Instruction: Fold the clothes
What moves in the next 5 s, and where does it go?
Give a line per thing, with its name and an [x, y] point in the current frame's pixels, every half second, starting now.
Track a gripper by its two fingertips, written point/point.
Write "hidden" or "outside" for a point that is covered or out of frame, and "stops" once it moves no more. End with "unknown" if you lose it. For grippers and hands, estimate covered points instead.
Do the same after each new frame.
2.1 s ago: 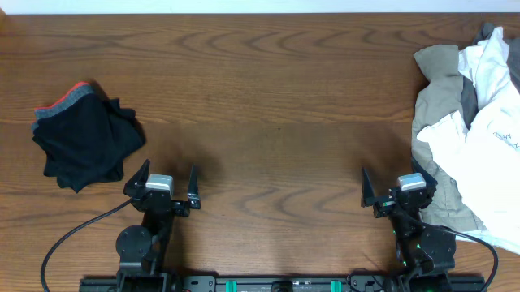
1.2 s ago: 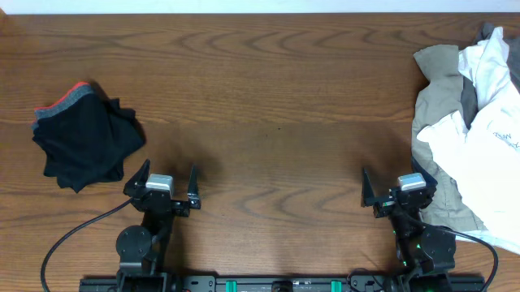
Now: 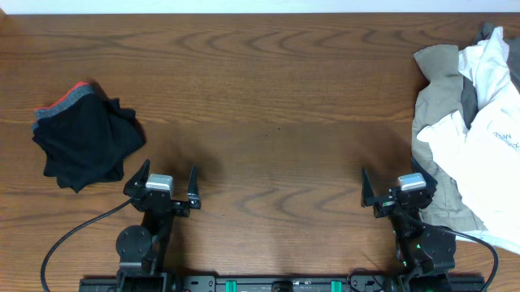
white printed T-shirt: [486, 148] [486, 148] [486, 148] [486, 148] [486, 148] [486, 148] [486, 148] [486, 148] [486, 147] [482, 144] [465, 134]
robot's left gripper: [152, 162]/[195, 168] [152, 162]/[195, 167] [151, 164]/[193, 165] [149, 158]/[191, 156] stops
robot's right gripper: [364, 168]/[408, 159] [366, 164]/[412, 155] [376, 163]/[422, 160] [376, 142]/[423, 139] [422, 132]/[468, 142] [447, 163]/[467, 169] [450, 158]/[470, 165] [450, 157]/[469, 164] [451, 164]/[458, 166] [460, 156]/[460, 156] [398, 135]/[398, 135]

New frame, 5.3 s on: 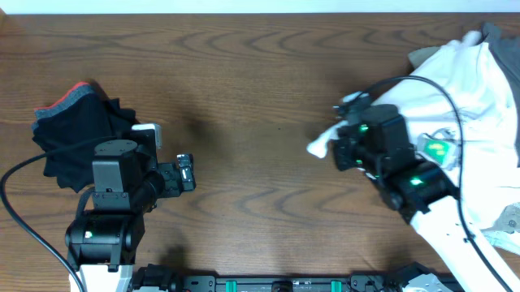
white printed T-shirt: [454, 128] [420, 128] [398, 128] [398, 130] [398, 130] [391, 129] [336, 120] [327, 118] [327, 118] [327, 119] [297, 113]
robot's left gripper: [150, 159]/[192, 156] [150, 158]/[192, 156] [176, 142]/[216, 144] [245, 145]/[277, 152] [270, 144]/[292, 147] [276, 145]/[277, 145] [174, 88]/[191, 82] [222, 146]/[252, 139] [260, 176]/[293, 170] [294, 182]/[299, 181] [227, 158]/[227, 157]
robot's right gripper: [332, 129]/[332, 129] [272, 120]/[279, 116] [319, 111]/[363, 100] [352, 126]/[399, 119] [366, 129]/[405, 125] [370, 132]/[401, 129] [370, 135]/[402, 132] stops

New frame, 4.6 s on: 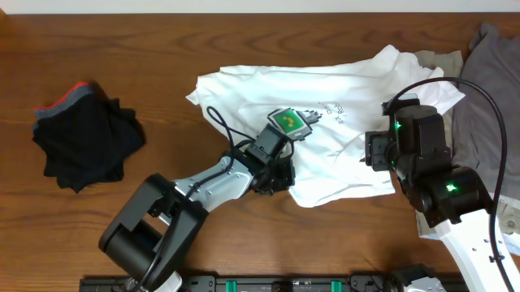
white printed T-shirt: [327, 119] [286, 111] [270, 108] [270, 108] [269, 110] [266, 116] [263, 120] [262, 120] [262, 120] [265, 123] [270, 127]
robot's left gripper: [291, 183]/[292, 183] [196, 145]/[197, 144] [182, 187]/[211, 165] [191, 187]/[216, 169] [200, 184]/[201, 183] [169, 170]/[170, 169] [164, 173]/[165, 173] [164, 175]/[165, 174] [164, 175]/[165, 174] [164, 184]/[165, 184] [154, 180]/[155, 180]
robot's right gripper: [370, 136]/[402, 132] [370, 137]/[403, 134] [369, 137]/[403, 134] [369, 138]/[403, 135] [371, 141]/[403, 138] [379, 143]/[411, 146] [378, 155]/[408, 160] [376, 164]/[405, 169] [377, 158]/[384, 159] [389, 171]/[389, 171] [409, 169]/[409, 169]

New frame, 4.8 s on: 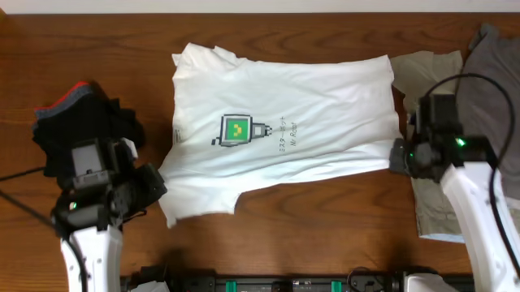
robot's left gripper: [158, 181]/[159, 181] [150, 181]/[151, 180] [140, 148]/[141, 148] [150, 128]/[150, 128] [157, 127]/[170, 120] [159, 164]/[182, 151] [167, 174]/[184, 166] [165, 172]/[170, 169] [158, 176]/[171, 170] [144, 105]/[164, 96] [159, 72]/[176, 64]
robot's right gripper: [405, 162]/[405, 162] [413, 173]/[413, 173] [412, 144]/[412, 144] [394, 134]/[394, 134] [385, 123]/[392, 124] [382, 131]/[390, 132] [377, 137]/[383, 137] [377, 138]/[383, 139] [377, 139]/[384, 140] [376, 110]/[394, 111] [378, 117]/[396, 118]

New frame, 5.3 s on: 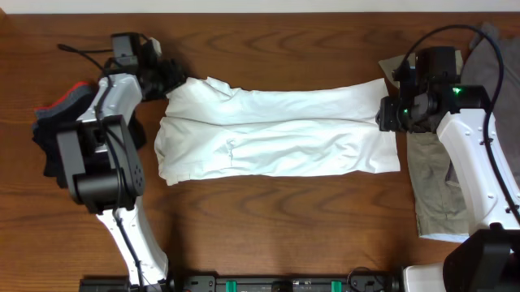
white printed T-shirt: [274, 131] [274, 132] [274, 132] [274, 132] [274, 132] [274, 132] [274, 132] [274, 131] [273, 139] [270, 150] [269, 152]
robot's left gripper: [174, 83]/[188, 75] [188, 91]/[189, 91] [185, 94]/[185, 94] [185, 95]/[185, 95] [185, 95]/[185, 95] [185, 95]/[185, 95] [185, 95]/[185, 95] [177, 81]/[178, 81] [173, 111]/[174, 110] [172, 141]/[172, 140] [172, 150]/[173, 149]
robot's right gripper: [378, 119]/[396, 120] [379, 109]/[394, 110] [367, 95]/[383, 96] [379, 87]/[395, 88] [374, 84]/[388, 84] [375, 84]/[383, 85] [377, 87]/[377, 87] [391, 77]/[391, 77] [401, 109]/[401, 109] [409, 126]/[409, 126] [404, 146]/[410, 146]

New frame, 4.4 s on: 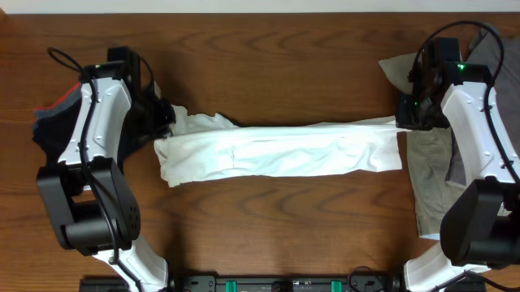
robot's left gripper: [171, 136]/[172, 136] [172, 149]/[173, 149] [173, 154]/[174, 153] [173, 165]/[176, 163] [172, 170]/[179, 167] [159, 133]/[178, 126] [168, 137]/[180, 133] [171, 134]/[179, 130] [166, 124]/[177, 120] [163, 129]/[177, 124] [173, 128]/[174, 128]
robot's right gripper: [409, 124]/[409, 124] [405, 146]/[410, 146] [380, 140]/[384, 140] [362, 145]/[366, 145] [372, 155]/[378, 155] stops

